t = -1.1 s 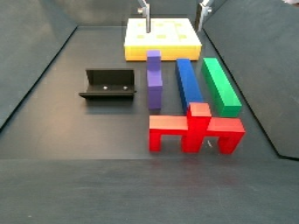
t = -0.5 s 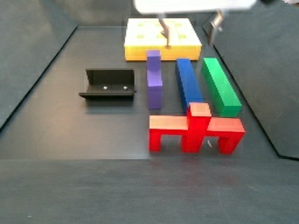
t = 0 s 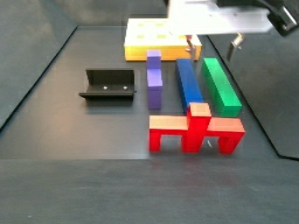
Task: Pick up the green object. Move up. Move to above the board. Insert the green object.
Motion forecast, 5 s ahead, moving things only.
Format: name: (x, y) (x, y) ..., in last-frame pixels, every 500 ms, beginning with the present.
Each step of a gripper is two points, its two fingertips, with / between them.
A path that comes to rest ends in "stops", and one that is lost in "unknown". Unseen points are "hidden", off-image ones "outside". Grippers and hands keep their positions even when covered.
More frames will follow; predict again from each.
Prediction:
green rectangular bar: (221, 86) (221, 86) (221, 86) (221, 86) (222, 86) (223, 85) (223, 86) (228, 71) (250, 30) hidden hidden
gripper: (191, 60)/(226, 59) (208, 70)/(240, 71) (200, 80)/(232, 80) (201, 81)/(233, 82) (212, 82)/(227, 82) (213, 81)/(228, 81) (213, 81)/(228, 81) (218, 66)/(233, 66) (233, 20)/(251, 20) outside outside

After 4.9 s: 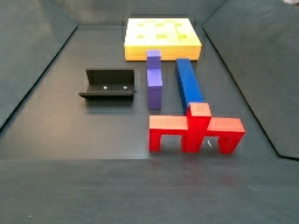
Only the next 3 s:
green rectangular bar: hidden hidden hidden (185, 1) (176, 7) (175, 17) (174, 25)
gripper: outside outside outside outside (168, 1)/(180, 1) (167, 14)/(178, 14) (166, 22)/(177, 22)

